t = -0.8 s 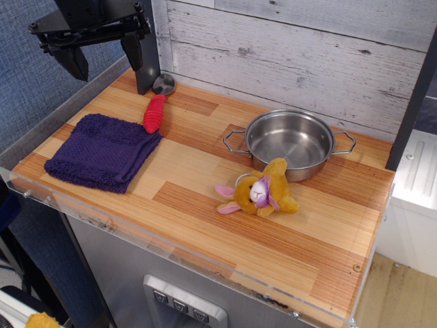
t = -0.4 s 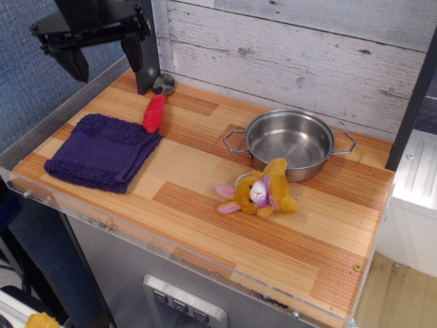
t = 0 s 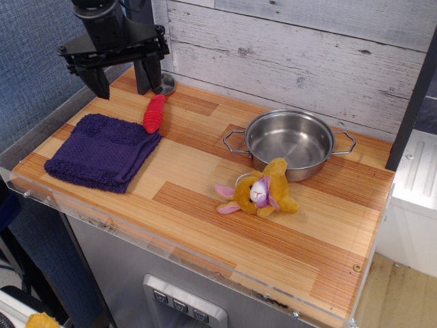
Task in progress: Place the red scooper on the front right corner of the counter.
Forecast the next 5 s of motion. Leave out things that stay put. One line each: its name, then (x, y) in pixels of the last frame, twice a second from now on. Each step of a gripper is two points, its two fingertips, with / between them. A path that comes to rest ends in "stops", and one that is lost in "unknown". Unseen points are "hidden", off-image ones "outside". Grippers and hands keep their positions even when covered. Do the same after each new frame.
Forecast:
red-handled metal scooper: (158, 104) (158, 104) (158, 104) (158, 104) (156, 105) (155, 90) (153, 62) (165, 51) (198, 97) (247, 153) (290, 197)
black robot gripper: (106, 98)/(157, 87) (129, 97)/(176, 87) (137, 107)/(181, 100) (133, 116)/(176, 111) (140, 117)/(170, 114) (142, 101)/(168, 98) (141, 74)/(167, 71) (149, 66)/(179, 63) (179, 110)/(212, 111) (227, 164)/(260, 169) (268, 210)/(300, 219)

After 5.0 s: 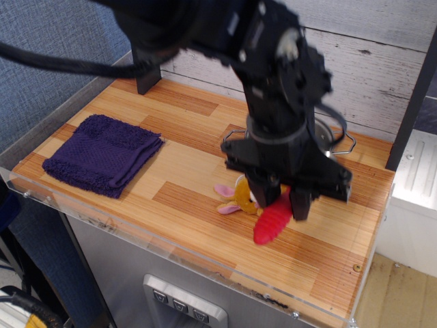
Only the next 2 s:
red-handled metal scooper: (290, 197) (295, 209) (301, 220) (302, 225) (302, 225)
yellow plush bunny: (260, 191) (259, 190) (258, 190) (248, 186) (237, 182)
black robot gripper: (268, 210)/(300, 219) (273, 221)/(307, 231) (278, 232)/(314, 242) (269, 231)/(314, 243) (260, 199)/(318, 206)

